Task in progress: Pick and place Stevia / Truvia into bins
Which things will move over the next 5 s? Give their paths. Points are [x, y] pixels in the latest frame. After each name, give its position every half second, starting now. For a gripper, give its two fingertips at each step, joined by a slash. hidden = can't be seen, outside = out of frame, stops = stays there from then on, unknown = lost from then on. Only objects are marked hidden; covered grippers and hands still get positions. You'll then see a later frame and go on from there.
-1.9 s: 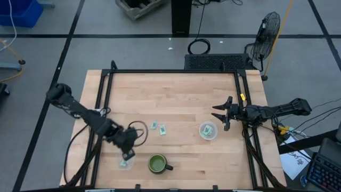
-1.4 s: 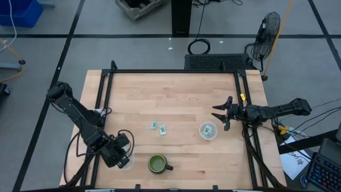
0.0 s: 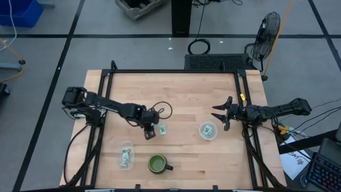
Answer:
light green sweetener packet: [154, 125] hidden hidden hidden hidden hidden hidden hidden hidden hidden [129, 157]
robot's left gripper: [150, 125]/[152, 129] [151, 127]/[152, 132] [153, 124]/[154, 129] [154, 123]/[154, 128] [153, 124]/[154, 129] [154, 126]/[154, 126] [150, 126]/[150, 126] [140, 142]/[140, 143] [127, 159]/[127, 159] [128, 151]/[131, 155] [146, 126]/[148, 133]

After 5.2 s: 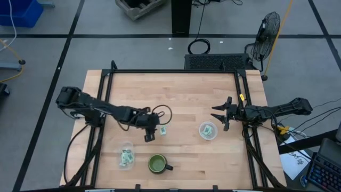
light green sweetener packet: [163, 130] [164, 130] [157, 134] [148, 138] [134, 152] [130, 157] stops
robot's left gripper: [155, 123]/[156, 129] [162, 125]/[163, 131] [162, 129]/[162, 130] [147, 135]/[147, 135] [128, 151]/[128, 151] [125, 152]/[127, 155] [142, 134]/[144, 141] [149, 124]/[148, 132] [138, 119]/[136, 126] [130, 117]/[129, 124] [131, 117]/[130, 124]

